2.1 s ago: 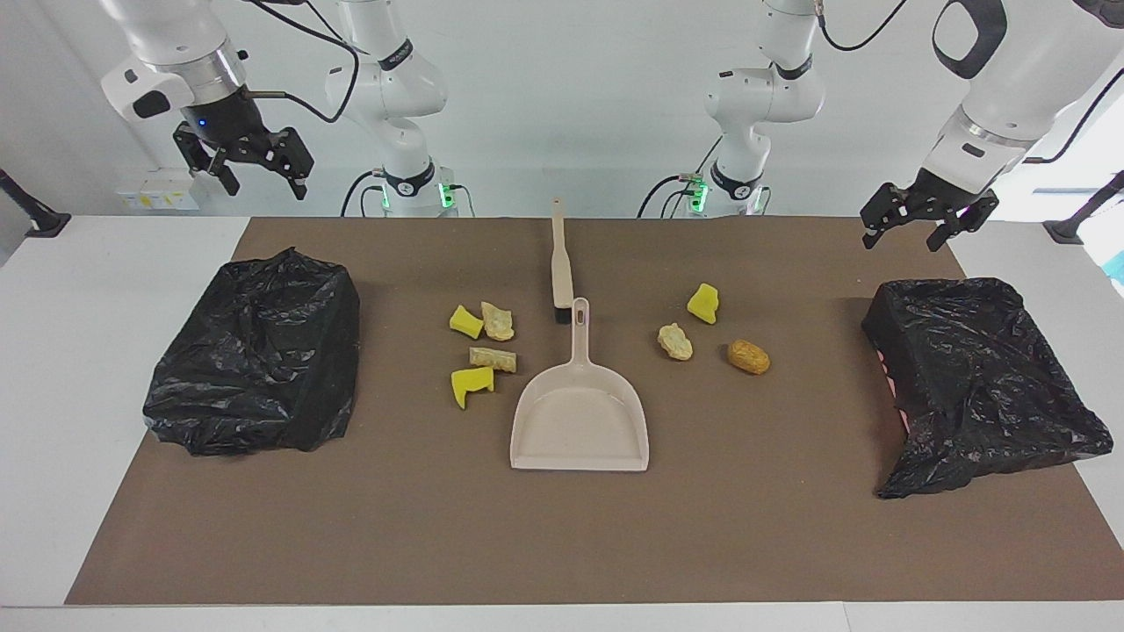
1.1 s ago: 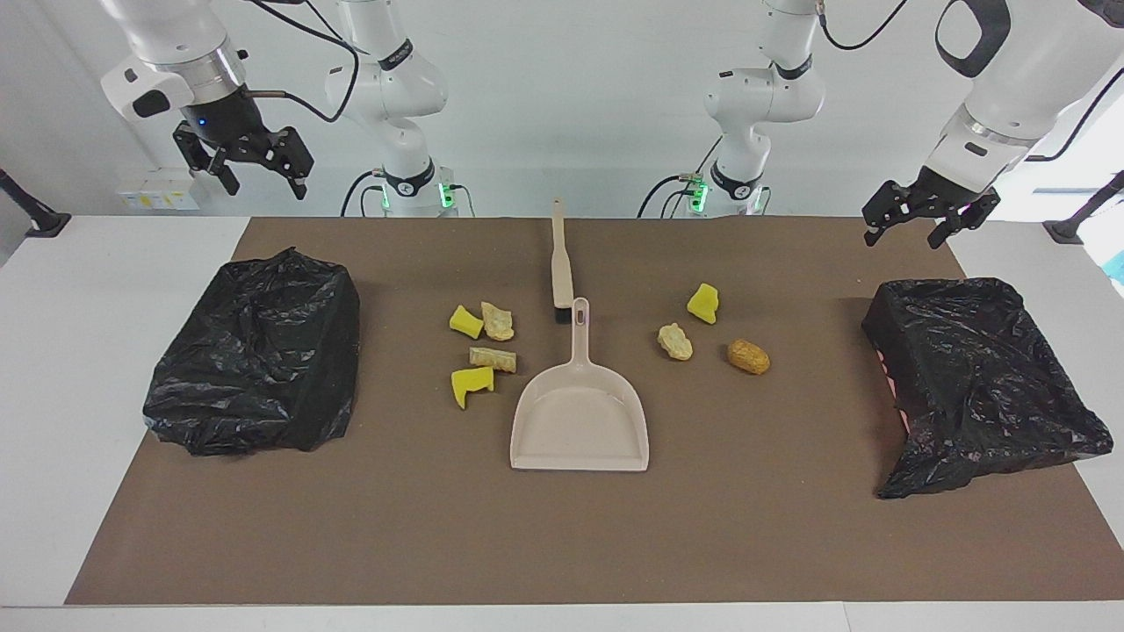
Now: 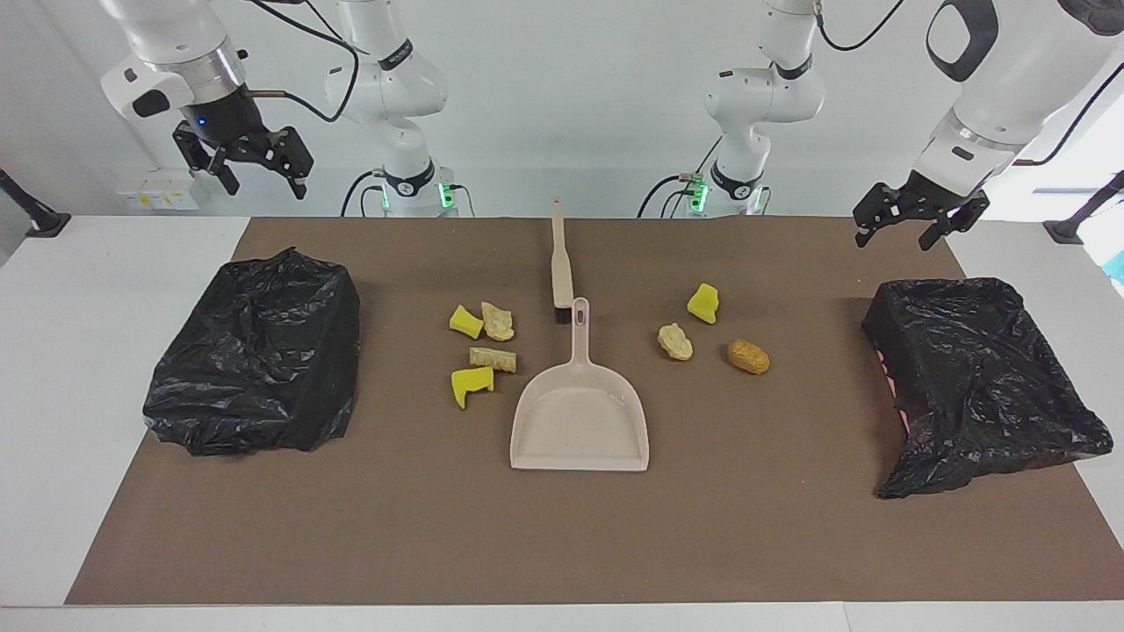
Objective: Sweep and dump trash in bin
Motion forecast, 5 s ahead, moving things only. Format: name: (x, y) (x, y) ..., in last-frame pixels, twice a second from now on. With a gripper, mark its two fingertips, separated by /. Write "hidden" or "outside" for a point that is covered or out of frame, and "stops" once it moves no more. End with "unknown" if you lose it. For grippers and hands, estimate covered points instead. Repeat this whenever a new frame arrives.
beige hand brush: (560, 270) (560, 270) (560, 270) (560, 270) (560, 270) (560, 270) (560, 270) (573, 273) (625, 282) (678, 280) (701, 278)
robot's left gripper: (863, 243)/(923, 245) (777, 246)/(836, 256) (687, 244)/(742, 253) (613, 241)/(663, 245) (558, 238)/(602, 240) (547, 233)/(587, 234) (550, 239)/(577, 239) (563, 245)/(574, 245) (604, 244)/(616, 242) (649, 257)/(657, 249) (673, 250)/(681, 242)
robot's right gripper: (238, 191)/(300, 195) (238, 191)/(300, 195) (238, 191)/(300, 195) (238, 191)/(300, 195) (238, 191)/(300, 195) (237, 191)/(299, 195) (236, 190)/(298, 195) (236, 190)/(298, 194) (247, 192)/(309, 195) (360, 272)/(418, 278) (465, 329)/(517, 335)

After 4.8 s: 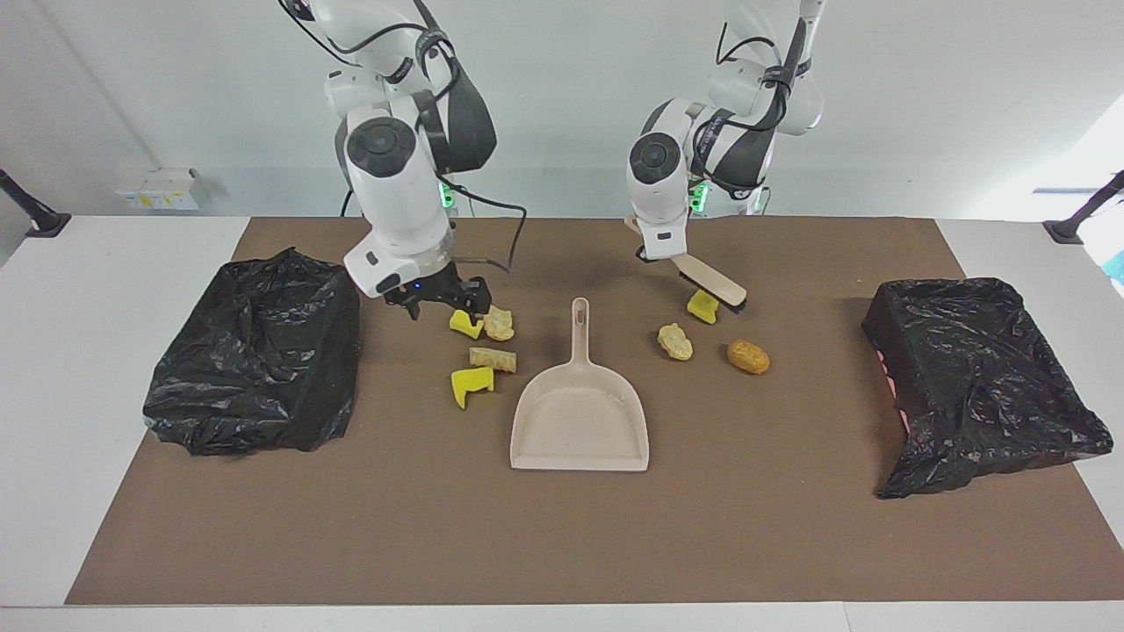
beige hand brush: (699, 274) (703, 282) (706, 302) (727, 311) (763, 315) (806, 330) (821, 343) (796, 354) (752, 354) (704, 334) (653, 309)
beige dustpan: (580, 409) (580, 409) (580, 409) (582, 409) (580, 403) (574, 372) (583, 351) (598, 333) (606, 327) stops
yellow sponge piece with green backing: (704, 305) (709, 312) (705, 336) (710, 350) (735, 354) (762, 360) (762, 360) (747, 361) (718, 355) (676, 337) (628, 316)
small croissant: (674, 341) (674, 341) (673, 341) (674, 341) (674, 341) (674, 341) (674, 341) (674, 341) (672, 340) (650, 326) (603, 310)
golden brown bread roll: (748, 356) (748, 356) (745, 365) (753, 381) (760, 390) (760, 390) (760, 390) (751, 389) (724, 385) (681, 369) (601, 334)
robot's left gripper: (662, 255)/(670, 247) (674, 259)/(682, 252) (686, 281)/(697, 277) (695, 279)/(706, 275) (734, 282)/(745, 278) (784, 294)/(796, 292) (809, 312)/(821, 311) (788, 324)/(800, 324) (734, 313)/(746, 315) (668, 281)/(680, 284) (651, 275)/(663, 276)
robot's right gripper: (418, 315)/(472, 320) (506, 332)/(557, 335) (541, 341)/(589, 340) (556, 341)/(587, 338) (556, 344)/(570, 339) (503, 335)/(512, 323) (516, 325)/(521, 312) (530, 317)/(534, 304) stops

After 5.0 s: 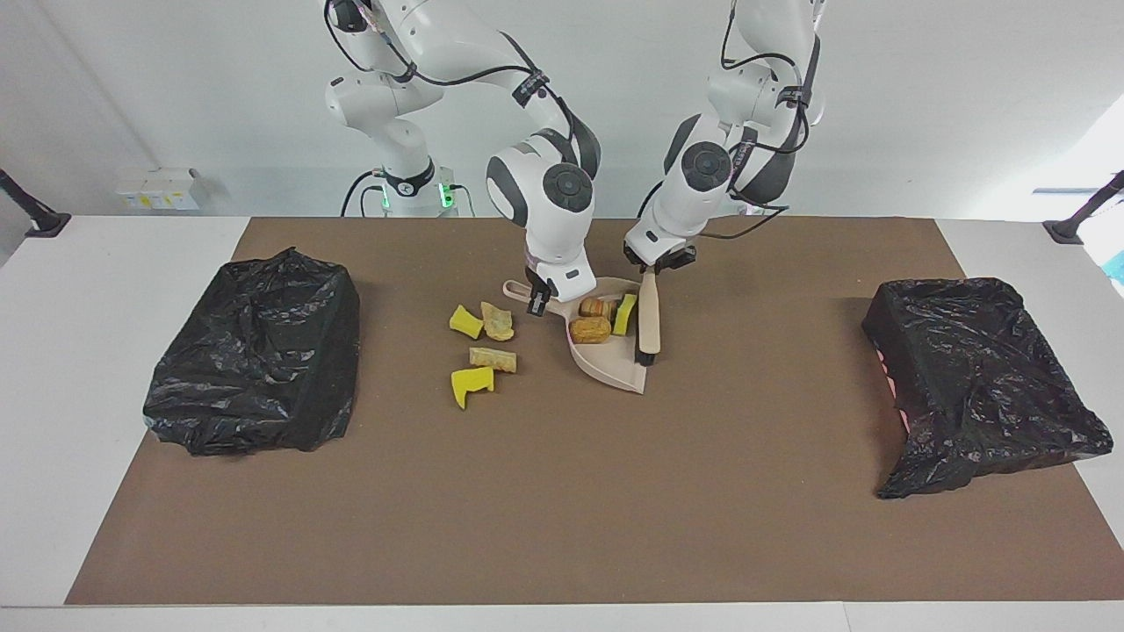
beige hand brush: (648, 307) (688, 324) (690, 324) (637, 296) (622, 276) stops
beige dustpan: (606, 327) (554, 320) (454, 304) (297, 281) (234, 279) (230, 282) (225, 286) (220, 283) (265, 248) (329, 261) (503, 356)
yellow sponge piece with green backing: (623, 314) (577, 305) (487, 288) (340, 265) (276, 267) (282, 272) (301, 280) (312, 287) (302, 289) stops
small croissant: (597, 309) (547, 300) (453, 283) (308, 260) (241, 262) (247, 271) (263, 281) (286, 294) (288, 314) stops
golden brown bread roll: (590, 330) (533, 318) (431, 298) (278, 274) (213, 274) (230, 285) (280, 310) (297, 338) stops
robot's left gripper: (656, 277)/(667, 278) (701, 298)/(712, 297) (681, 294)/(692, 293) (620, 262)/(631, 261) (607, 245)/(617, 244) (607, 261)/(645, 255) (656, 292)/(699, 285) (738, 312)/(785, 306) (815, 297)/(866, 295) (854, 284)/(906, 284) (867, 280)/(918, 279)
robot's right gripper: (537, 312)/(541, 299) (499, 307)/(506, 295) (383, 256)/(396, 245) (215, 232)/(231, 221) (144, 235)/(158, 223) (138, 244)/(150, 231) (130, 244)/(141, 231) (130, 230)/(141, 216) (169, 178)/(183, 166) (332, 214)/(348, 207) (475, 278)/(493, 276)

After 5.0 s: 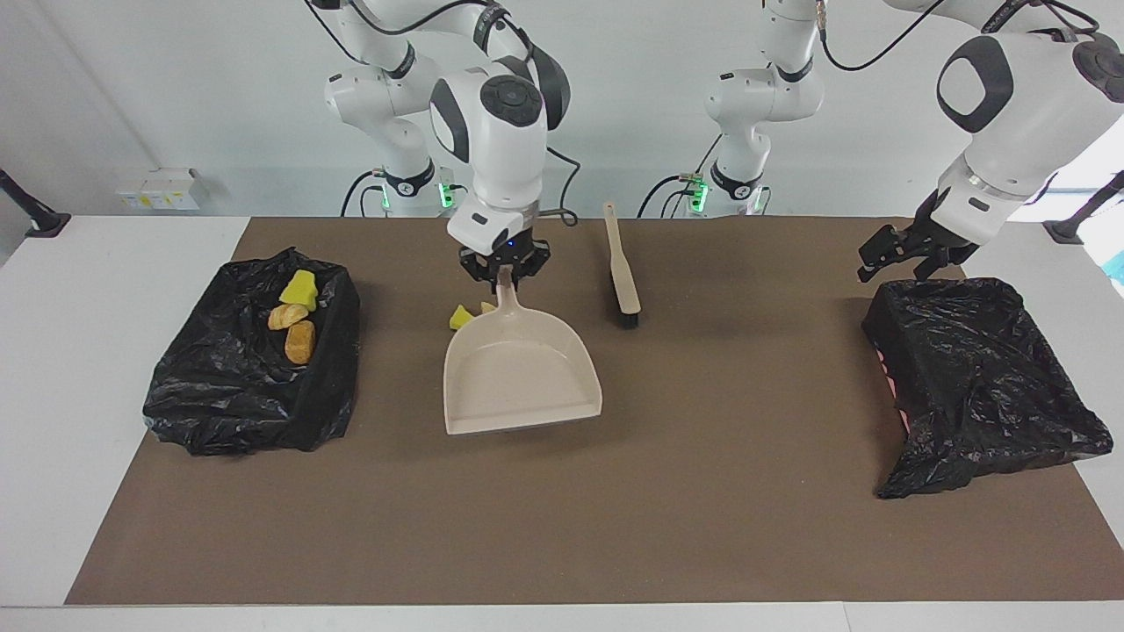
beige hand brush: (622, 276) (622, 276) (622, 276) (622, 276) (622, 276) (622, 276) (622, 276) (622, 276) (622, 276) (587, 266) (520, 263)
beige dustpan: (520, 365) (587, 420) (639, 446) (641, 447) (641, 448) (641, 448) (641, 448) (641, 448) (641, 448) (652, 459) (694, 475)
robot's left gripper: (866, 279)/(918, 277) (861, 267)/(918, 266) (861, 267)/(918, 266) (849, 268)/(906, 268) (789, 303)/(847, 308) (706, 349)/(760, 355) (642, 358)/(693, 363) (603, 356)/(653, 358) (603, 362)/(641, 363) (636, 375)/(653, 375) (709, 378)/(726, 383)
robot's right gripper: (487, 285)/(505, 284) (584, 348)/(601, 347) (618, 372)/(634, 371) (602, 348)/(647, 344) (561, 242)/(611, 235) (587, 220)/(630, 210) (591, 232)/(630, 224) (601, 240)/(627, 234) (609, 240)/(620, 238) (569, 228)/(581, 225) (484, 225)/(497, 225)

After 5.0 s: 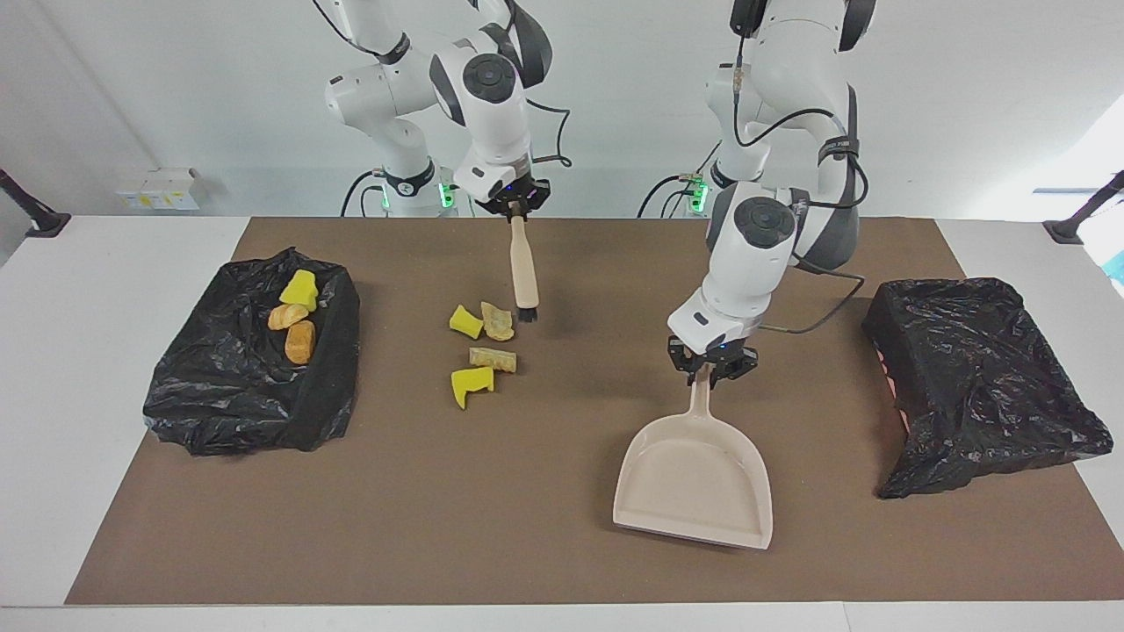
beige hand brush: (523, 262) (453, 285) (425, 330) (463, 327) (561, 309) (536, 297) (462, 330) (475, 348) (549, 319) (536, 288) (505, 272)
beige dustpan: (694, 476) (695, 460) (683, 386) (668, 370) (624, 345) (618, 344) (640, 334) (640, 314) (622, 308) stops
small yellow sponge piece: (465, 321) (465, 321) (465, 321) (479, 319) (545, 301) (556, 316) (553, 323) (553, 323) (588, 311) (608, 313) (607, 316)
small croissant: (497, 321) (497, 321) (497, 321) (503, 319) (538, 301) (548, 297) (548, 297) (548, 297) (550, 291) stops
oblong croissant piece: (494, 360) (494, 360) (494, 360) (506, 358) (588, 343) (621, 347) (645, 338) (645, 320) stops
notched yellow sponge piece: (471, 384) (471, 384) (471, 384) (479, 385) (507, 392) (515, 393) (515, 393) (519, 395) (548, 385) (563, 380) (564, 381)
robot's left gripper: (706, 379)/(724, 384) (735, 366)/(750, 376) (759, 349)/(765, 364) (722, 341)/(725, 355) (693, 319)/(696, 332) (689, 321)/(692, 334) (722, 322)/(724, 335) (712, 298)/(713, 311) (686, 277)/(690, 289) (693, 288)/(698, 299) (696, 289)/(700, 300)
robot's right gripper: (488, 224)/(501, 223) (408, 265)/(421, 265) (426, 288)/(439, 288) (503, 288)/(515, 288) (568, 268)/(579, 267) (546, 246)/(559, 244) (429, 286)/(443, 284) (466, 305)/(477, 300) (541, 270)/(551, 265) (540, 244)/(552, 240) (485, 222)/(497, 220)

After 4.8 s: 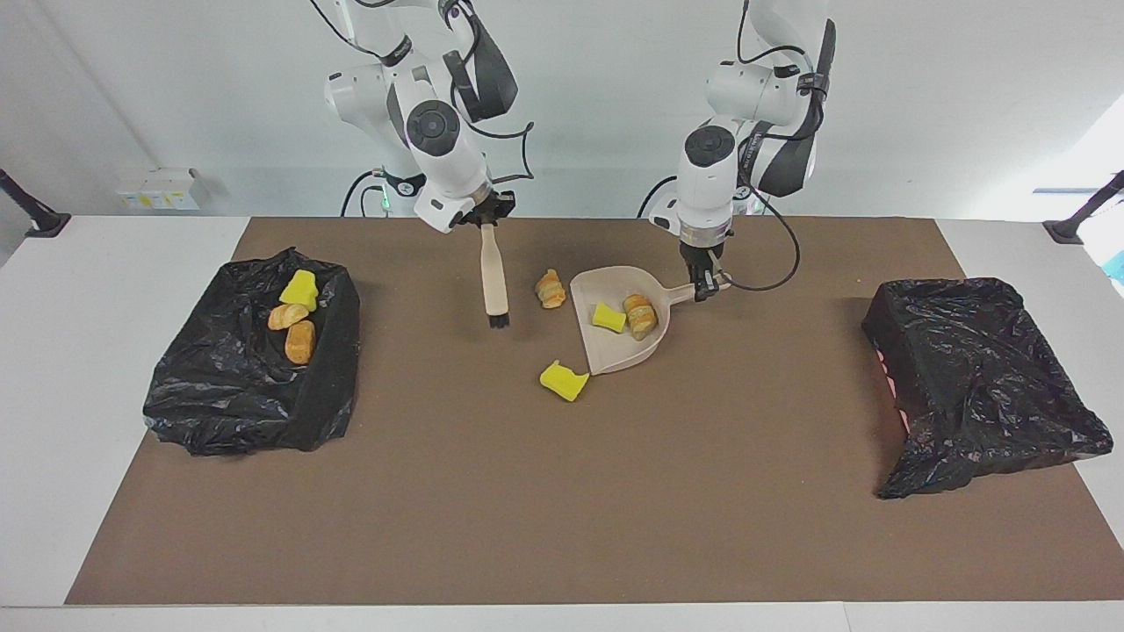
beige hand brush: (494, 269) (529, 277) (579, 279) (537, 289) (507, 363) (579, 335) (577, 307) (494, 250) (531, 231) (549, 252) (565, 272)
beige dustpan: (623, 316) (623, 311) (625, 311) (638, 332) (643, 342) (641, 342) (638, 339) (650, 353) (705, 368) (800, 351) (895, 335)
small yellow sponge piece: (608, 318) (606, 313) (617, 332) (643, 355) (653, 363) (659, 363) (652, 362) (664, 381) (720, 400) (819, 386) (917, 372)
small croissant: (551, 288) (554, 288) (608, 292) (616, 316) (622, 326) (620, 324) (615, 320) (627, 332) (676, 342) (769, 327) (862, 312)
oblong croissant piece: (639, 314) (639, 312) (641, 311) (655, 327) (660, 335) (658, 334) (650, 334) (666, 354) (719, 366) (813, 352) (908, 338)
notched yellow sponge piece: (564, 381) (564, 381) (564, 381) (564, 381) (565, 381) (625, 360) (627, 357) (638, 372) (691, 389) (789, 371) (887, 354)
robot's left gripper: (696, 289)/(700, 300) (696, 288)/(699, 300) (696, 289)/(700, 300) (704, 293)/(712, 303) (708, 297)/(717, 307) (706, 297)/(715, 308) (704, 303)/(711, 314) (721, 326)/(728, 338) (783, 341)/(790, 356) (874, 342)/(884, 358) (979, 317)/(990, 332)
robot's right gripper: (483, 225)/(495, 223) (515, 236)/(526, 234) (575, 239)/(586, 236) (524, 249)/(537, 246) (469, 328)/(480, 322) (541, 310)/(552, 303) (554, 266)/(566, 261) (484, 203)/(498, 202) (520, 192)/(532, 190) (553, 221)/(565, 221) (559, 235)/(570, 234)

